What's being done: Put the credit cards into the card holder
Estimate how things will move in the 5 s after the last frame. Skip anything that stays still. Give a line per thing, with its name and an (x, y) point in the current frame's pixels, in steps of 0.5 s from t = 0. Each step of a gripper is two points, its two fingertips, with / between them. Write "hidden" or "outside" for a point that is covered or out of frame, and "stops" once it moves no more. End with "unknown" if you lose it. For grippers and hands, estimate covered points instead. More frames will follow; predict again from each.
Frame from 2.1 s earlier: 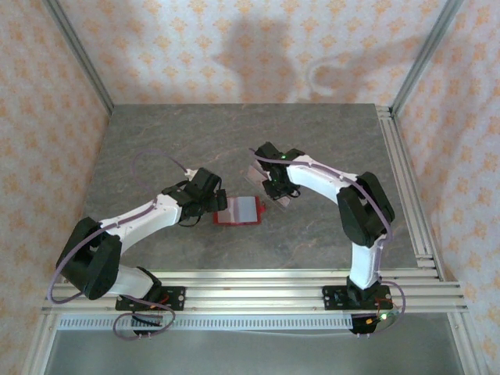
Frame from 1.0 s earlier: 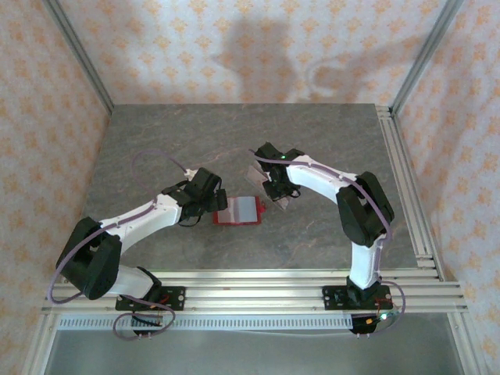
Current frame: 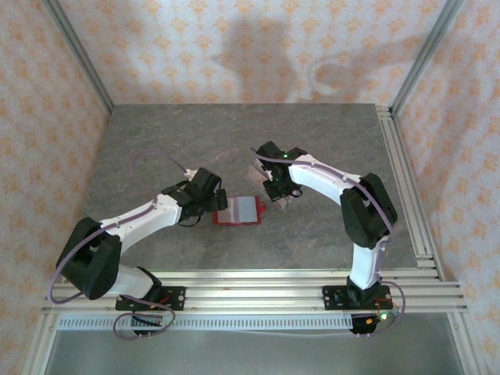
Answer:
pale pink credit card: (280, 196) (280, 196) (279, 194) (277, 189) (259, 183) (247, 192) (242, 198) (240, 201) (239, 204) (238, 207) (237, 208)
robot's left gripper: (192, 203)/(219, 199) (192, 203)/(219, 199) (192, 203)/(219, 199) (192, 203)/(220, 199) (192, 204)/(220, 201) (191, 209)/(218, 207) (191, 213)/(218, 212) stops
robot's right gripper: (280, 194)/(280, 193) (279, 194)/(281, 193) (279, 194)/(279, 194) (276, 182)/(276, 182) (262, 178)/(262, 178) (252, 194)/(252, 194) (247, 196)/(247, 196) (245, 202)/(245, 202) (244, 204)/(244, 204) stops

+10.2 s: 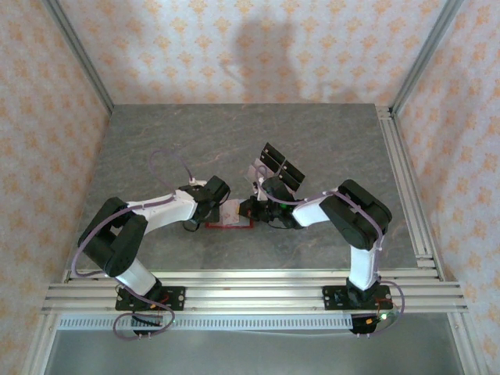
pale pink credit card: (230, 212) (229, 212) (228, 212) (227, 213) (227, 213) (227, 213) (227, 213) (223, 213) (220, 213) stops
robot's left gripper: (182, 212)/(208, 213) (183, 212)/(209, 212) (183, 212)/(209, 212) (183, 213)/(209, 212) (180, 212)/(207, 210) (172, 213)/(199, 209) (173, 218)/(199, 214) (174, 218)/(200, 214) (174, 218)/(200, 214) (173, 218)/(199, 214) (170, 218)/(196, 213)
robot's right gripper: (238, 211)/(238, 211) (238, 211)/(238, 211) (235, 211)/(235, 211) (230, 210)/(236, 212) (235, 207)/(238, 208) (241, 211)/(241, 211) (237, 213)/(237, 213) (233, 212)/(233, 212) (226, 213)/(226, 213) (226, 210)/(226, 210) (231, 211)/(231, 211)

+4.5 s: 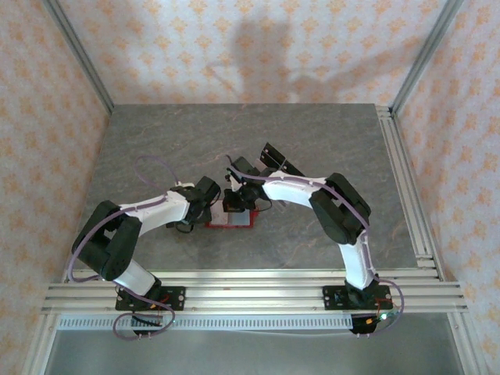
red card holder: (230, 213) (230, 213) (229, 213) (228, 213) (229, 213) (230, 213) (230, 213) (230, 212) (232, 212) (240, 213) (241, 213)
pale pink credit card: (219, 213) (219, 213) (218, 212) (217, 212) (218, 212) (219, 212) (219, 212) (219, 212) (222, 211) (230, 212) (231, 213)
robot's left gripper: (173, 218)/(199, 214) (170, 218)/(196, 213) (170, 219)/(197, 214) (171, 219)/(197, 214) (170, 219)/(197, 214) (171, 220)/(197, 214) (171, 220)/(197, 214) (168, 218)/(195, 211) (169, 208)/(197, 203) (179, 210)/(207, 206) (183, 216)/(211, 212)
robot's right gripper: (226, 210)/(226, 210) (231, 211)/(231, 211) (230, 211)/(230, 211) (226, 210)/(226, 210) (230, 212)/(230, 212) (228, 210)/(228, 210) (222, 210)/(222, 210) (225, 208)/(225, 208) (241, 216)/(241, 216) (249, 216)/(249, 216) (242, 210)/(242, 210)

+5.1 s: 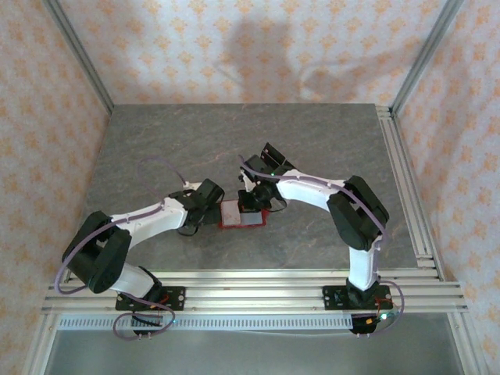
robot's left gripper: (184, 217)/(212, 213) (185, 219)/(212, 216) (186, 220)/(213, 216) (186, 220)/(213, 216) (186, 220)/(213, 216) (184, 218)/(211, 214) (182, 218)/(210, 214) (179, 214)/(207, 210) (191, 211)/(219, 207) (203, 217)/(230, 216) (204, 220)/(230, 220)
robot's right gripper: (242, 211)/(242, 211) (243, 215)/(243, 215) (240, 214)/(240, 214) (237, 214)/(237, 214) (237, 199)/(248, 199) (242, 200)/(253, 198) (242, 202)/(252, 200) (236, 207)/(245, 207) (232, 208)/(241, 208) stops

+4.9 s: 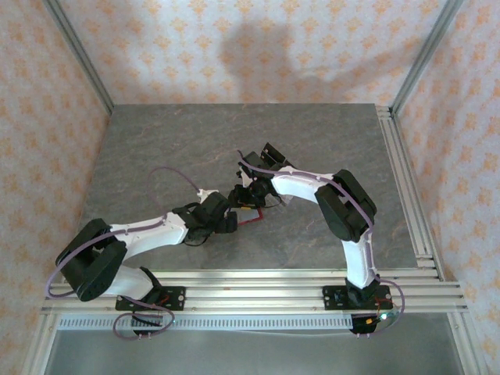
robot's left gripper: (204, 220)/(231, 219) (202, 220)/(229, 219) (202, 219)/(229, 217) (188, 209)/(216, 203) (184, 216)/(212, 209) (186, 209)/(213, 203) (188, 208)/(215, 202) (189, 208)/(216, 202) (190, 208)/(217, 203) (190, 208)/(217, 203) (185, 203)/(213, 197)
robot's right gripper: (231, 207)/(241, 207) (235, 192)/(246, 194) (231, 193)/(241, 196) (214, 201)/(224, 204) (217, 197)/(226, 201) (250, 187)/(261, 188) (258, 197)/(265, 196) (267, 203)/(267, 203) (272, 207)/(272, 207) (259, 183)/(268, 183) (252, 177)/(261, 174)

